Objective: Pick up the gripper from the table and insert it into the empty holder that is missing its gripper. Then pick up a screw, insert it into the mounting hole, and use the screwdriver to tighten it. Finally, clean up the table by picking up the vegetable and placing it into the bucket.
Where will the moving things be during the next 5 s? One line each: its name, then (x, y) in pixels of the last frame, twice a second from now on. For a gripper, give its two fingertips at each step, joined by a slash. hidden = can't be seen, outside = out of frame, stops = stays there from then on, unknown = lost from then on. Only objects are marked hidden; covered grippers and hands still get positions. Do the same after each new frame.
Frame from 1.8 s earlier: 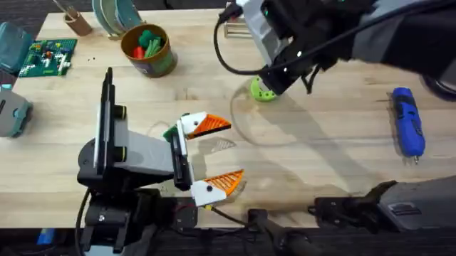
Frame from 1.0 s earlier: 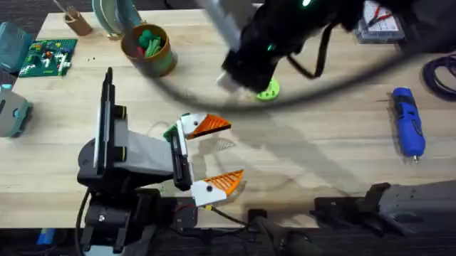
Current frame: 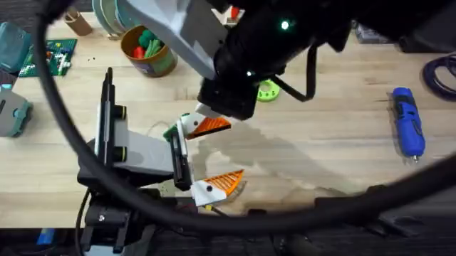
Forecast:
right gripper: (202, 119)/(206, 116) (199, 121)/(203, 118) (196, 123)/(199, 121) stops

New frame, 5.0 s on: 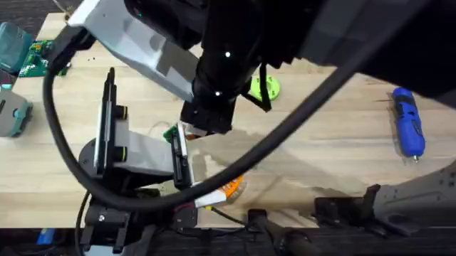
small black screw: hidden hidden hidden hidden (197, 124) (199, 140) (200, 142) stops
left gripper: (232, 127)/(244, 171) (232, 127)/(244, 171) (232, 127)/(244, 171) (232, 127)/(244, 171) (232, 128)/(244, 171) (236, 143)/(239, 154) (236, 144)/(238, 152) stops
right gripper: (196, 126)/(199, 123) (196, 126)/(199, 123) (195, 127)/(199, 122) (192, 135)/(204, 108) (192, 98)/(211, 70) (197, 85)/(217, 56) (258, 69)/(287, 54) (319, 53)/(357, 51) (380, 37)/(426, 48) (386, 54)/(432, 64) (392, 70)/(438, 80)

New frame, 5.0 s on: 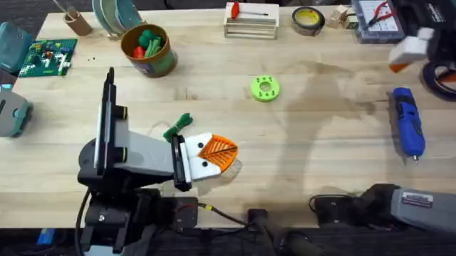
blue electric screwdriver: (408, 124) (408, 124) (408, 124) (408, 124) (408, 124) (408, 124) (409, 124) (407, 122) (412, 94) (423, 51) (400, 33)
right gripper: (392, 70)/(438, 80) (415, 85)/(455, 95) (400, 98)/(442, 104) (396, 104)/(434, 107) (390, 109)/(425, 110) (380, 111)/(421, 111) (384, 110)/(419, 112) (391, 108)/(417, 111) (400, 80)/(424, 83) (419, 30)/(440, 33) (399, 7)/(418, 9)

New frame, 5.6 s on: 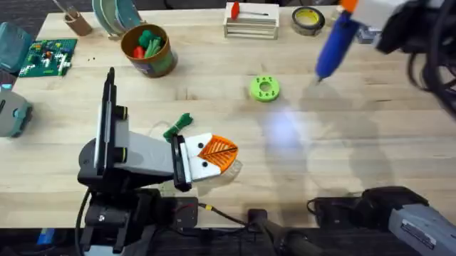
blue electric screwdriver: (343, 30) (280, 26) (230, 41) (194, 56) (181, 68) (180, 71) (180, 72) (178, 74) stops
right gripper: (341, 5)/(356, 1) (281, 1)/(294, 0) (212, 16)/(221, 8) (170, 40)/(180, 30) (157, 64)/(167, 53) (157, 67)/(167, 56) (157, 68)/(167, 57) (156, 71)/(166, 59) stops

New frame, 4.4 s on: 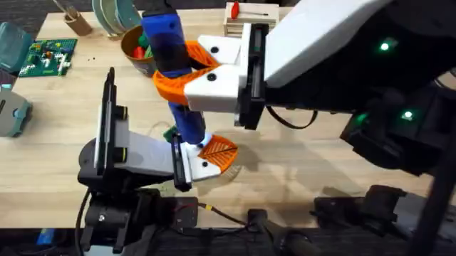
blue electric screwdriver: (175, 77) (175, 75) (176, 76) (176, 76) (176, 75) (176, 75) (175, 77) (178, 77) (198, 65) (218, 53) (247, 45)
right gripper: (153, 74)/(163, 63) (152, 71)/(162, 60) (154, 73)/(164, 62) (154, 73)/(164, 62) (155, 73)/(165, 61) (155, 73)/(165, 62) (154, 77)/(163, 65) (157, 77)/(166, 65) (178, 65)/(187, 54) (200, 54)/(209, 43) (230, 47)/(240, 37)

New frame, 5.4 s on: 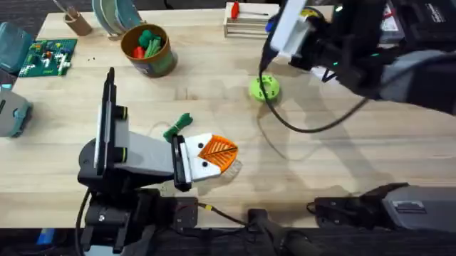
blue electric screwdriver: (299, 48) (299, 54) (298, 59) (298, 63) stops
small black screw: (200, 145) (200, 145) (200, 145) (197, 143) (181, 132) (166, 121) (133, 107) hidden hidden hidden hidden
left gripper: (237, 146)/(238, 149) (237, 146)/(238, 149) (237, 146)/(238, 149) (234, 144)/(237, 147) (218, 130)/(232, 139) (201, 116)/(227, 131) (175, 102)/(213, 114) (158, 101)/(196, 114) (153, 119)/(195, 124) (156, 122)/(195, 123) (159, 130)/(199, 134)
right gripper: (285, 59)/(294, 45) (282, 57)/(299, 36) (279, 55)/(304, 28) (276, 53)/(308, 20) (273, 46)/(307, 16) (269, 39)/(307, 11) (267, 35)/(306, 9) (267, 35)/(306, 9) (266, 39)/(306, 13) stops

